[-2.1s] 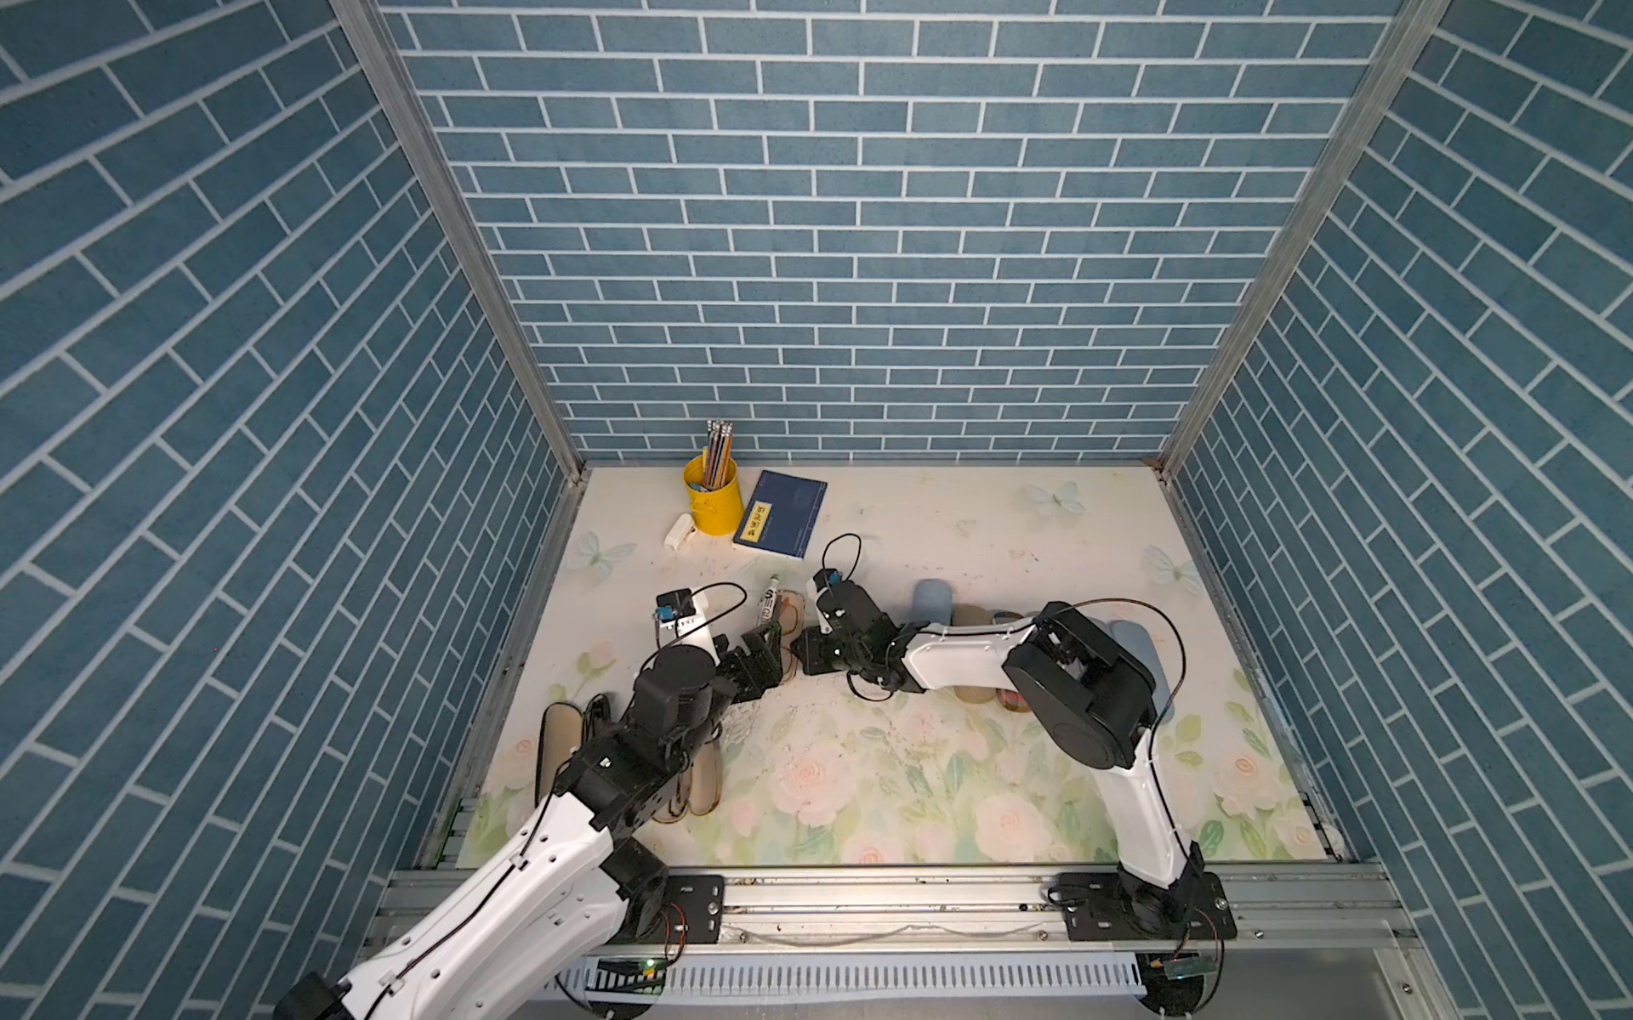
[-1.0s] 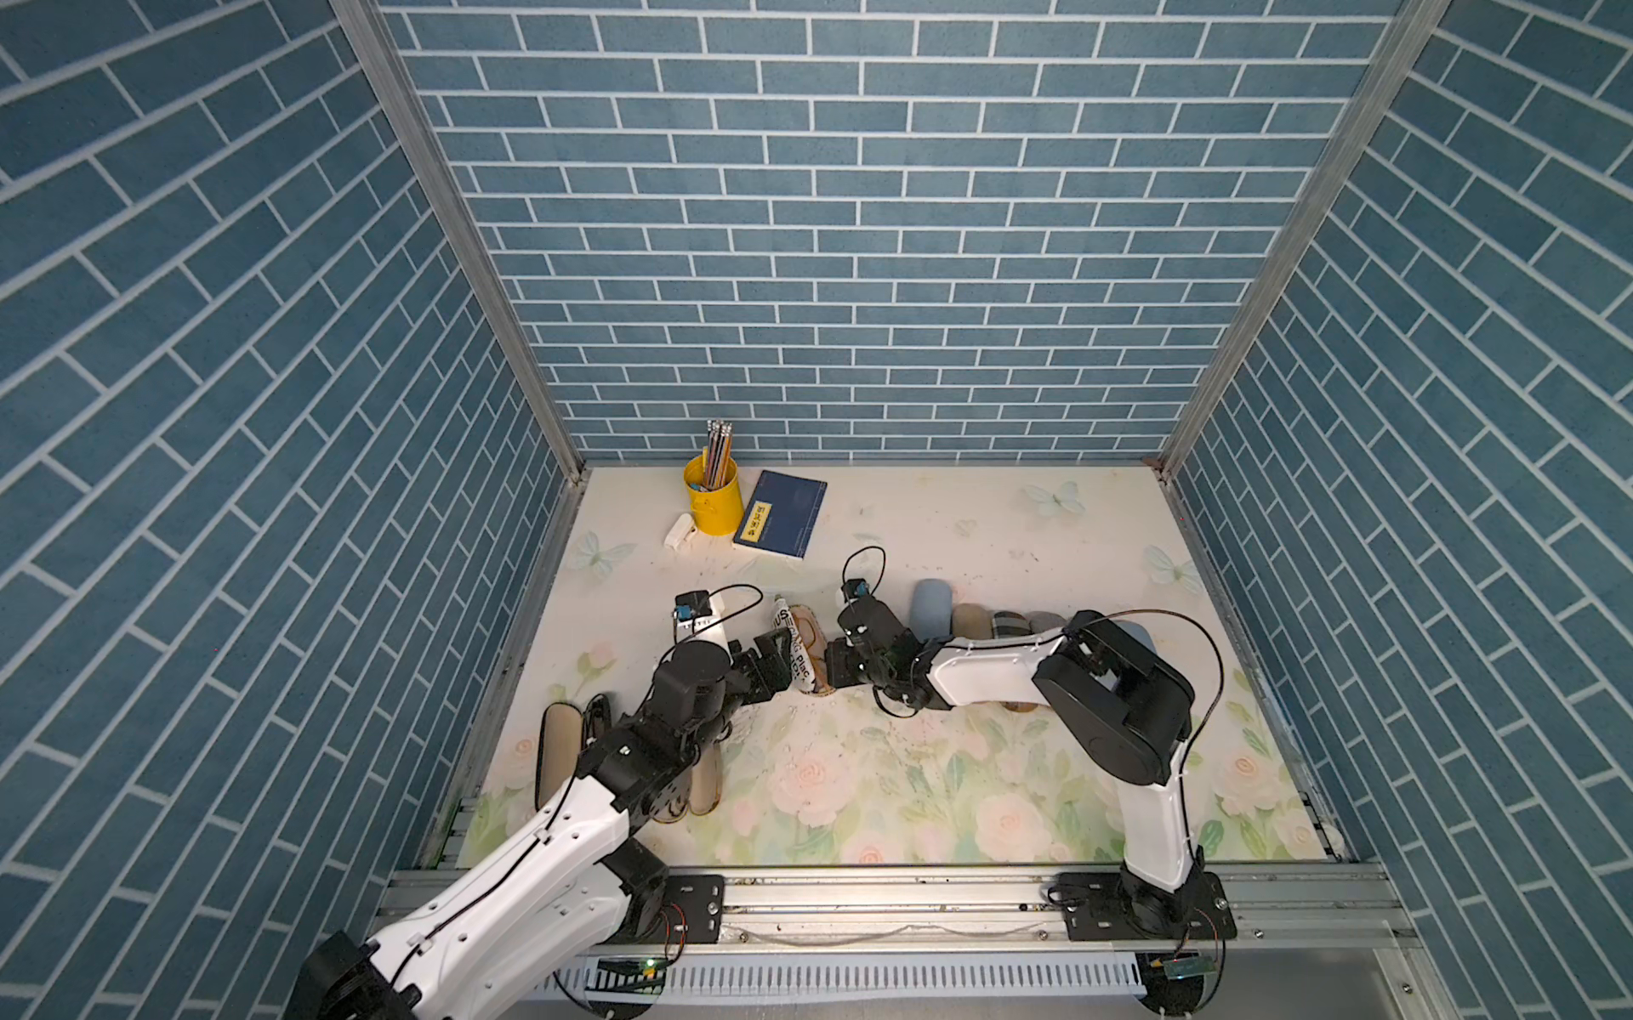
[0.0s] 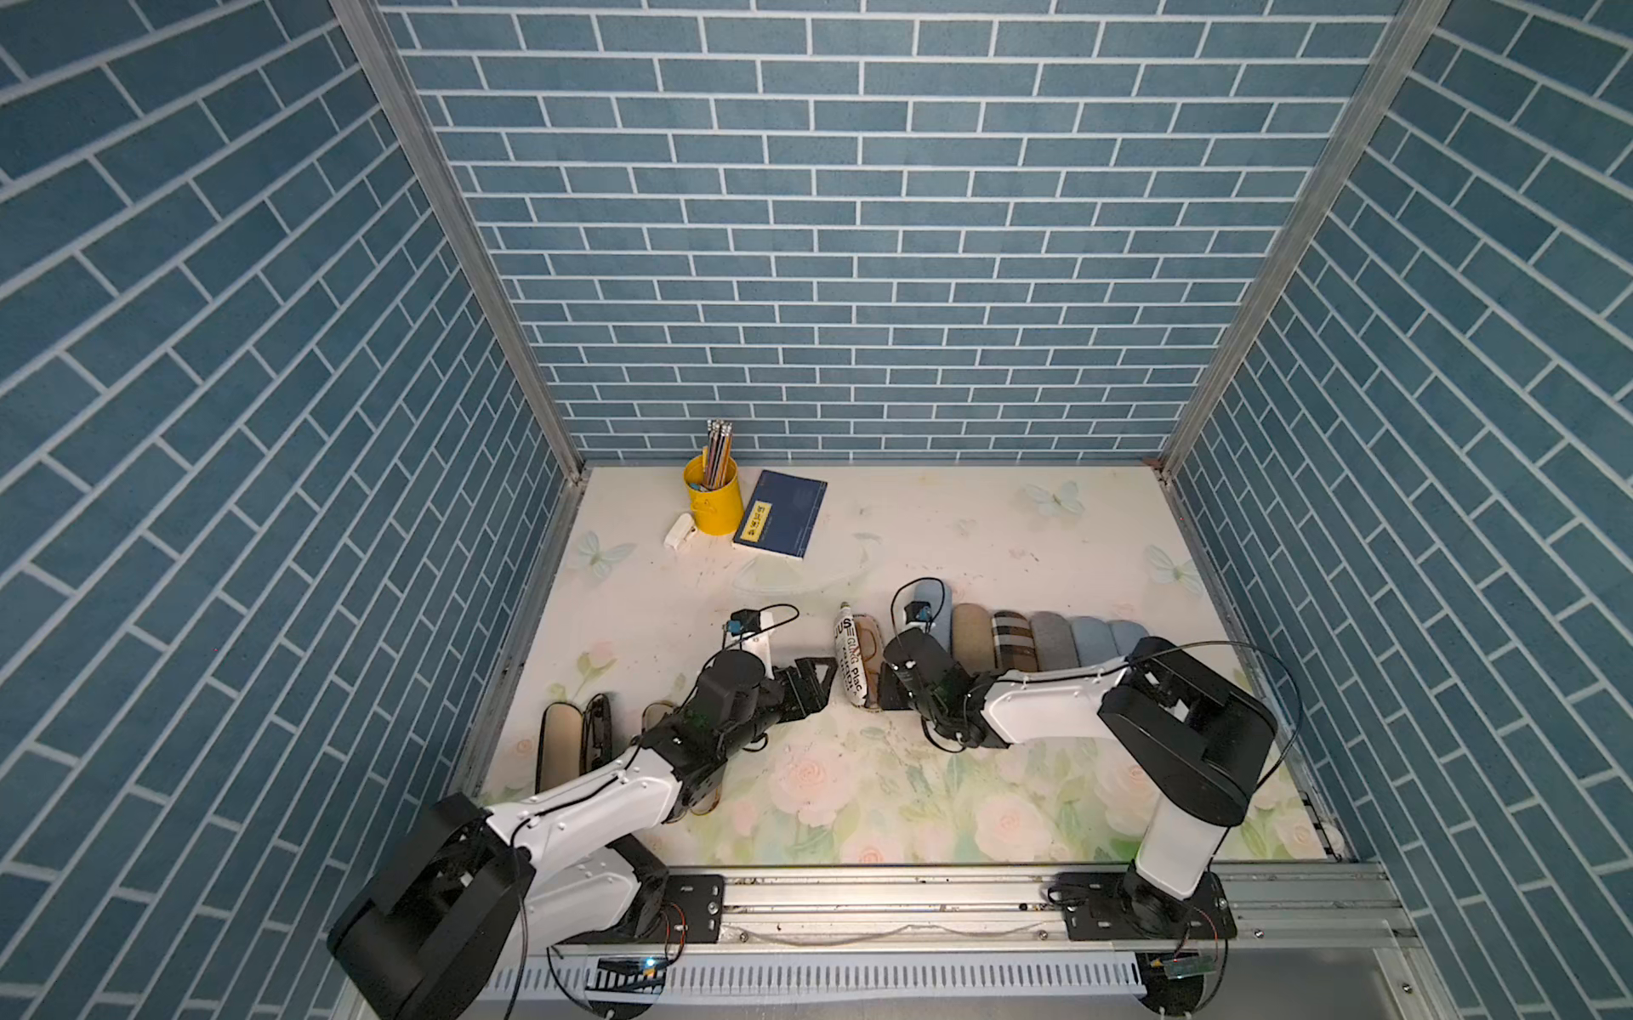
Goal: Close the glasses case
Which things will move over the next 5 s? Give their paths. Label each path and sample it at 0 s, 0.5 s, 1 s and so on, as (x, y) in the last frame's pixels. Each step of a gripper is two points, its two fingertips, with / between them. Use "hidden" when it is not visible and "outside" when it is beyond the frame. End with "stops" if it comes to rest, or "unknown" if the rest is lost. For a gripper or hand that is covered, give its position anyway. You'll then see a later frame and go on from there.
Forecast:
newspaper-print glasses case: (860, 658) (869, 659) (878, 660) (881, 660) (882, 660) (888, 660) (891, 659) (894, 657) (896, 655) (900, 654) (911, 650)
robot's left gripper: (798, 672)/(835, 663) (828, 668)/(864, 661) (851, 658)/(882, 653) (862, 658)/(886, 654) (861, 659)/(882, 656) (870, 657)/(888, 655) (875, 656)/(893, 654) (880, 654)/(897, 653) (884, 654)/(901, 652) (888, 653)/(905, 652) (900, 651)/(916, 650)
robot's right gripper: (885, 672)/(889, 672) (899, 676)/(902, 677) (902, 677)/(905, 677) (903, 677)/(905, 678) (903, 678)/(905, 678) (908, 679)/(910, 679) (910, 678)/(912, 679) (913, 678)/(915, 678) (915, 677)/(917, 678) (919, 677)/(921, 678) (926, 681)/(931, 681)

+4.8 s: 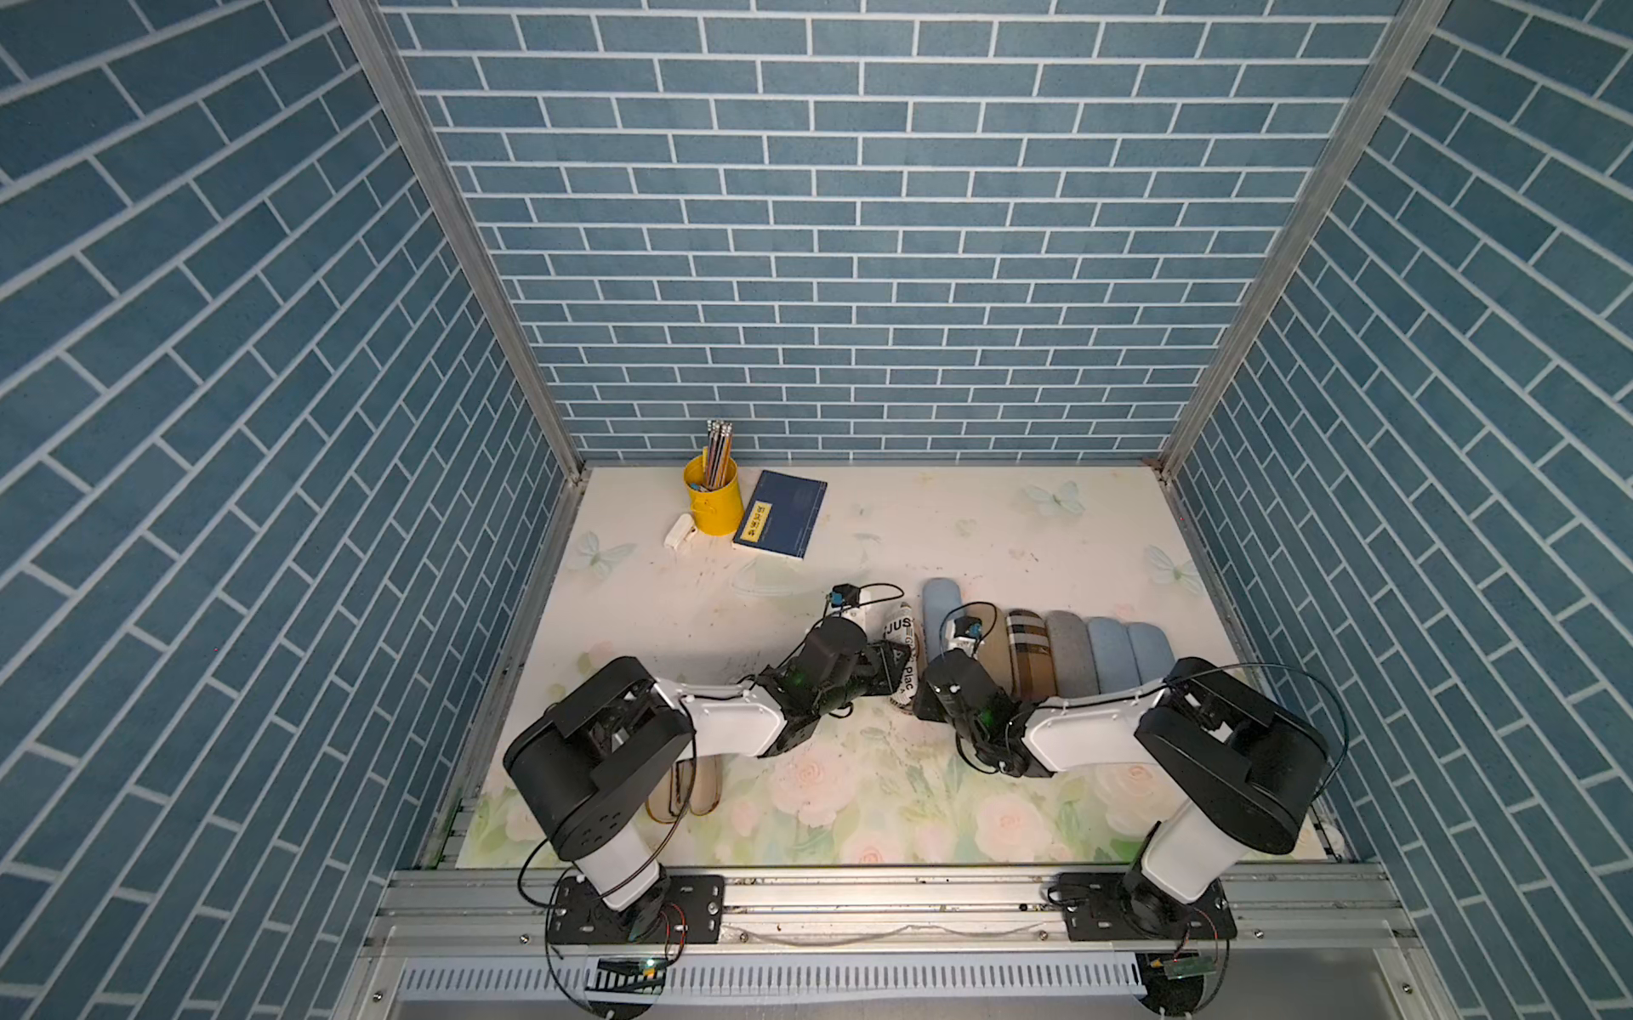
newspaper-print glasses case: (903, 653) (921, 646) (934, 639) (951, 635) stops
light blue glasses case: (942, 620) (962, 619) (978, 614) (994, 611) (1002, 607) (1003, 607) (1003, 607) (1003, 607) (995, 602) (983, 596) (972, 592)
tan glasses case: (987, 650) (1006, 650) (1021, 647) (1035, 642) (1043, 640) (1044, 640) (1044, 640) (1044, 640) (1034, 635) (1023, 629) (1013, 622)
plaid glasses case: (1031, 658) (1049, 660) (1062, 660) (1077, 659) (1084, 656) (1084, 655) (1084, 655) (1084, 655) (1077, 649) (1065, 639) (1054, 630)
grey glasses case: (1074, 660) (1089, 663) (1103, 664) (1119, 666) (1127, 666) (1128, 666) (1128, 666) (1128, 666) (1119, 658) (1106, 645) (1095, 632)
blue glasses case: (1115, 666) (1133, 669) (1146, 674) (1163, 678) (1171, 681) (1171, 681) (1171, 681) (1171, 681) (1162, 670) (1148, 655) (1135, 643)
blue glasses case: (1156, 673) (1174, 677) (1190, 682) (1206, 691) (1216, 696) (1217, 696) (1217, 696) (1217, 696) (1206, 684) (1192, 667) (1179, 653)
robot's left gripper: (894, 653)/(910, 651) (907, 644)/(922, 642) (921, 635)/(937, 634) (937, 634)/(953, 634) (931, 660)/(951, 660) (904, 645)/(952, 648) (876, 683)/(919, 684) (854, 676)/(894, 675) (849, 672)/(889, 671) (844, 670)/(883, 667) (868, 683)/(903, 679)
robot's right gripper: (923, 678)/(925, 678) (917, 677)/(929, 679) (930, 682)/(943, 684) (954, 668)/(968, 670) (985, 669)/(1001, 672) (1090, 625)/(1136, 648) (1218, 664)/(1258, 709) (1219, 688)/(1256, 734) (1194, 658)/(1232, 693) (1165, 630)/(1204, 660) (1174, 621)/(1219, 655)

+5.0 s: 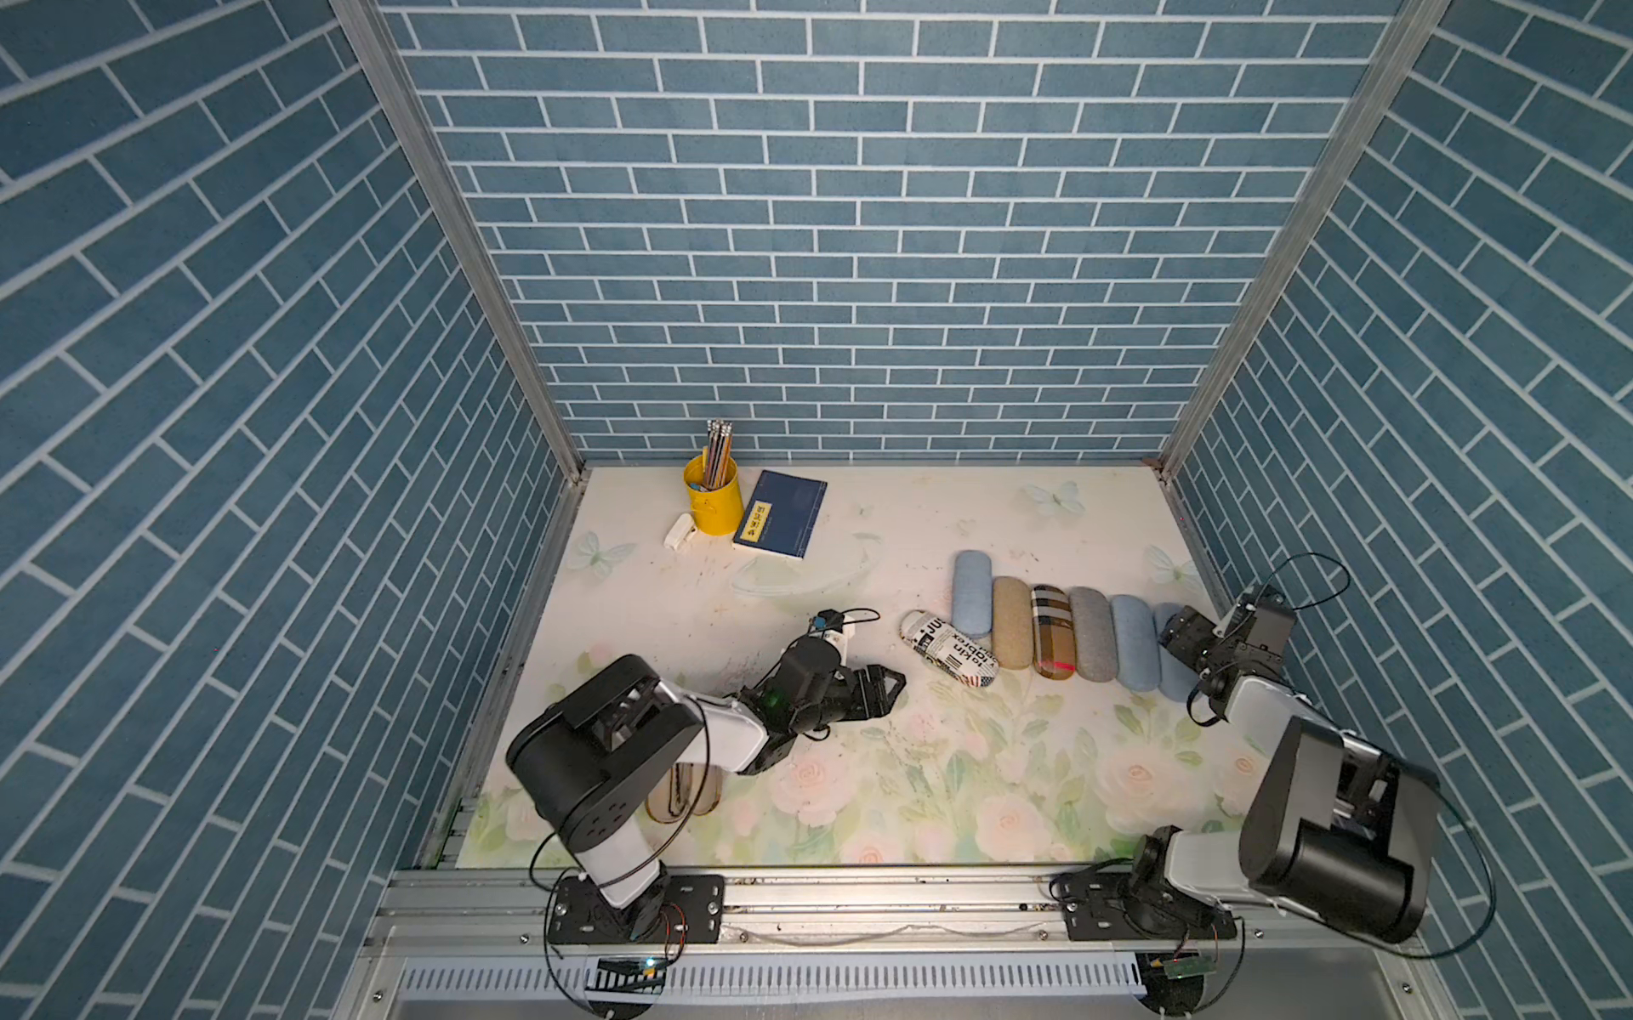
newspaper-print glasses case: (949, 648) (949, 643) (949, 637) (938, 624) (928, 615) stops
plaid glasses case: (681, 760) (681, 760) (681, 760) (681, 760) (681, 760) (681, 760) (683, 759) (689, 756) (704, 750) (745, 739) (808, 687)
robot's left gripper: (868, 683)/(903, 679) (904, 657)/(930, 654) (905, 638)/(928, 634) (887, 619)/(910, 614) (836, 623)/(873, 615) (717, 597)/(766, 578) (686, 622)/(737, 602) (684, 629)/(732, 610) (691, 627)/(737, 611) (711, 628)/(754, 615) (723, 641)/(763, 630)
robot's right gripper: (1174, 621)/(1219, 655) (1083, 612)/(1119, 625) (987, 679)/(1007, 680) (953, 674)/(972, 673) (929, 664)/(948, 663) (762, 729)/(785, 714) (693, 758)/(721, 739) (715, 753)/(740, 736) (730, 748)/(739, 742) (777, 731)/(784, 728) (838, 684)/(845, 683)

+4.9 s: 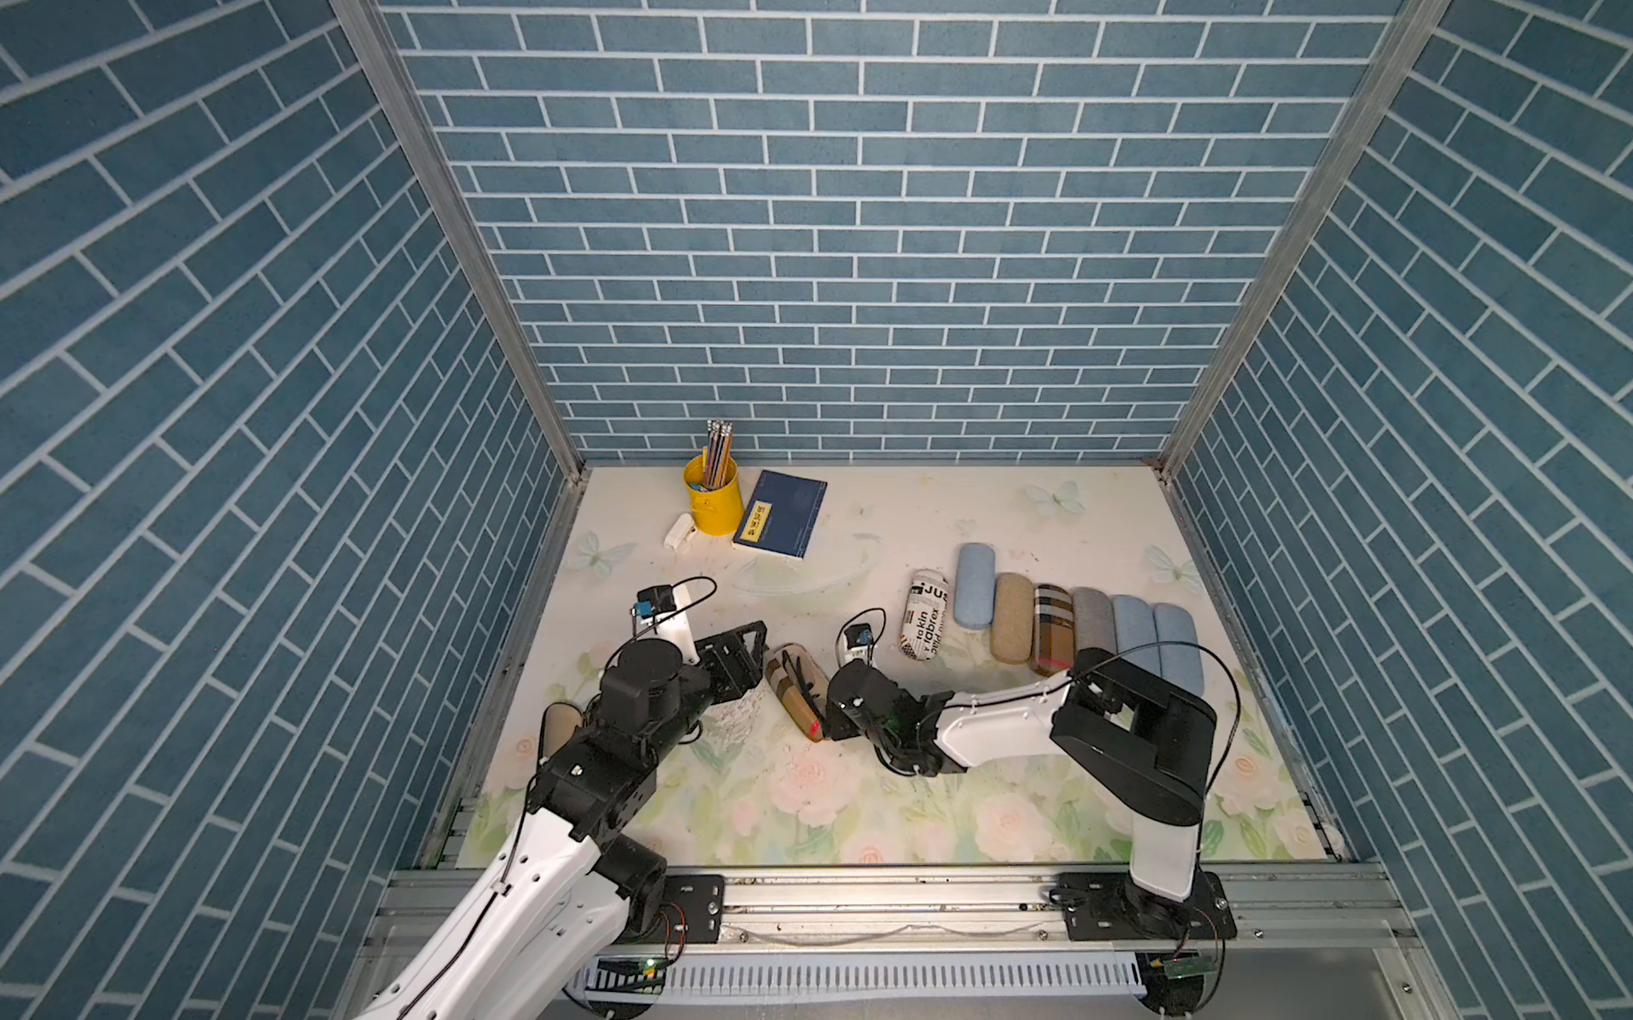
plaid glasses case: (801, 691) (837, 671) (840, 717) (896, 729) (906, 732) (909, 735) (912, 738) (917, 739) (923, 739) (926, 737) (941, 744)
robot's left gripper: (722, 638)/(763, 626) (728, 674)/(765, 662) (741, 679)/(771, 669) (805, 707)/(833, 705) (845, 726)/(874, 726) (875, 724)/(896, 724) (892, 723)/(907, 724) (895, 723)/(910, 724) (898, 723)/(912, 724) (910, 726)/(923, 727) (954, 731)/(965, 733)
robot's right gripper: (832, 692)/(838, 691) (862, 690)/(866, 690) (869, 731)/(872, 731) (923, 749)/(925, 749) (933, 750)/(938, 752) (934, 750)/(940, 752) (936, 751)/(945, 754) (941, 753)/(954, 755) (950, 756)/(953, 757) stops

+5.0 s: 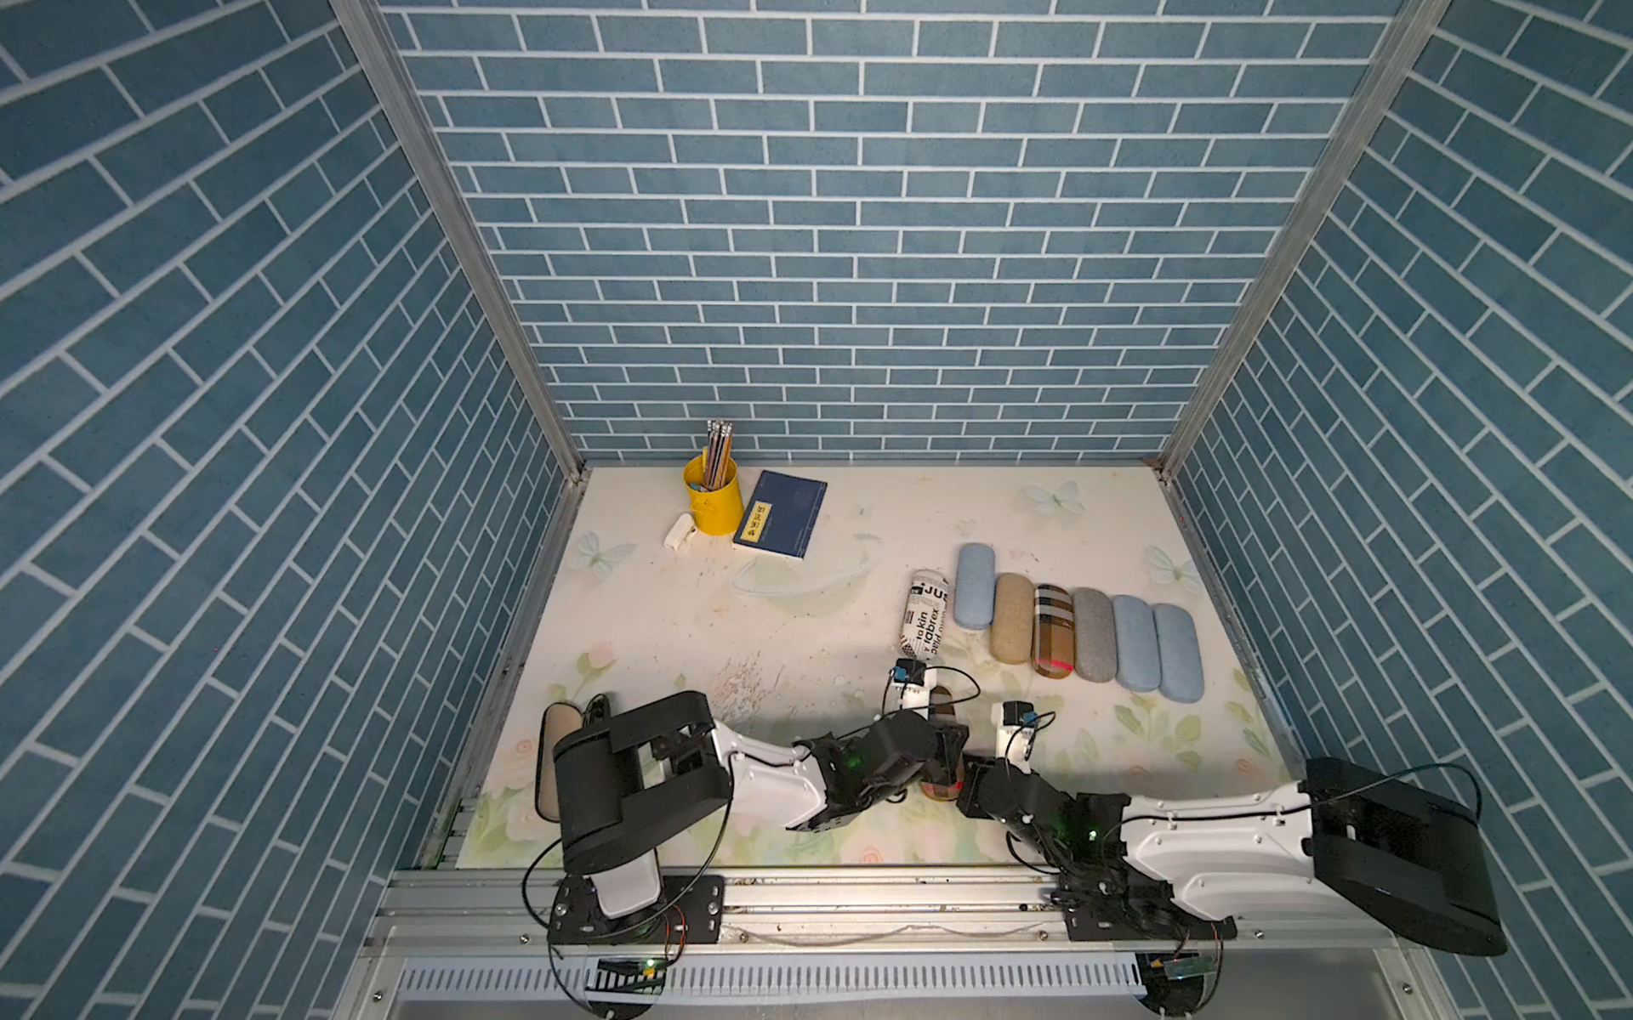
black glasses case: (574, 757) (574, 757) (574, 757) (574, 757) (575, 757) (577, 756) (579, 755) (620, 740) (680, 727) (739, 726) (791, 725)
robot's left gripper: (955, 731)/(966, 733) (954, 734)/(966, 736) (934, 703)/(970, 709) (705, 608)/(759, 586) (589, 690)/(636, 637) (501, 739)/(525, 668) (522, 759)/(539, 691) (579, 724)/(607, 664) (643, 696)/(677, 647) (707, 692)/(743, 649) (767, 682)/(807, 647)
robot's right gripper: (955, 759)/(960, 760) (980, 734)/(994, 737) (983, 729)/(1000, 732) (867, 721)/(896, 718) (823, 719)/(850, 710) (845, 733)/(872, 723) (847, 738)/(873, 726) (844, 737)/(870, 725) (834, 745)/(859, 733) stops

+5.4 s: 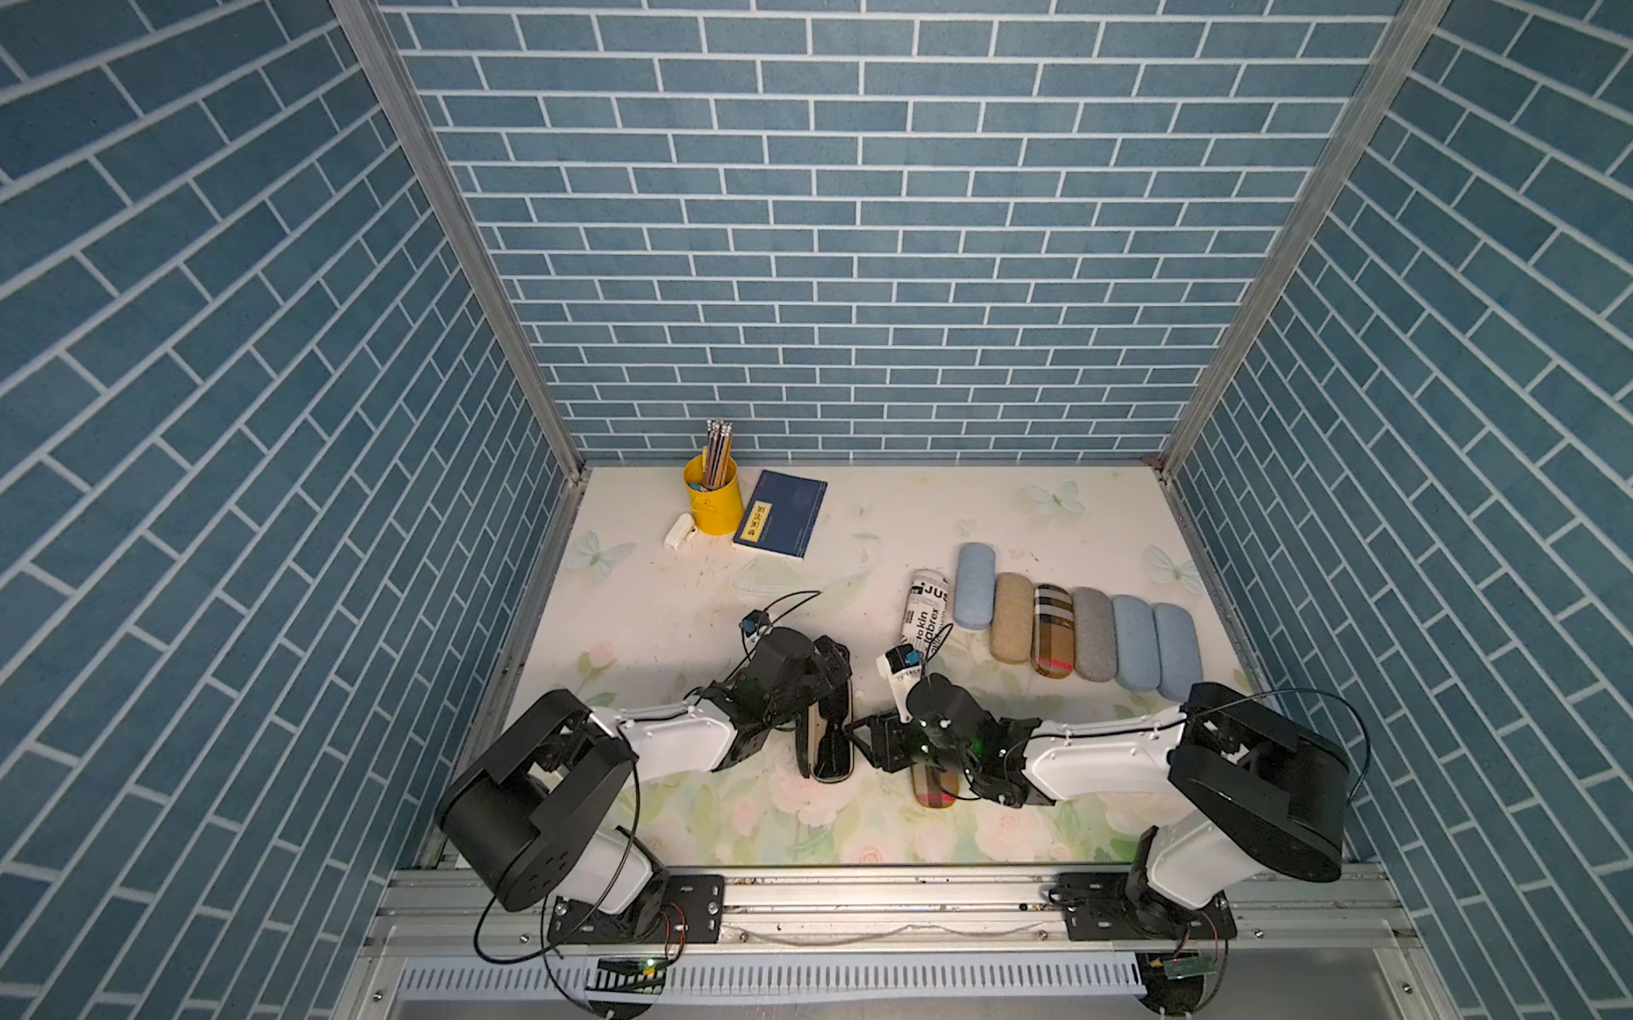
plaid glasses case: (931, 747) (933, 746) (936, 745) (939, 745) (944, 745) (949, 745) (952, 745) (952, 745) (949, 745) (954, 732) (959, 719)
black glasses case: (824, 727) (826, 726) (828, 725) (833, 725) (839, 727) (845, 729) (876, 732) (878, 732) (882, 734) (895, 729) (908, 723)
robot's left gripper: (803, 685)/(846, 653) (795, 696)/(838, 660) (766, 669)/(814, 638) (770, 684)/(795, 672) (806, 696)/(811, 694) (844, 704)/(845, 703) (861, 695)/(863, 694) (825, 690)/(855, 682) (856, 713)/(886, 707) (902, 696)/(928, 691) (896, 692)/(921, 683)
robot's right gripper: (849, 729)/(874, 721) (853, 721)/(874, 716) (841, 716)/(858, 712) (846, 715)/(856, 713) (848, 715)/(854, 713) (855, 715)/(866, 713) (892, 670)/(910, 667) (958, 722)/(989, 720) (951, 746)/(980, 744) (959, 735)/(985, 737) (953, 705)/(980, 707)

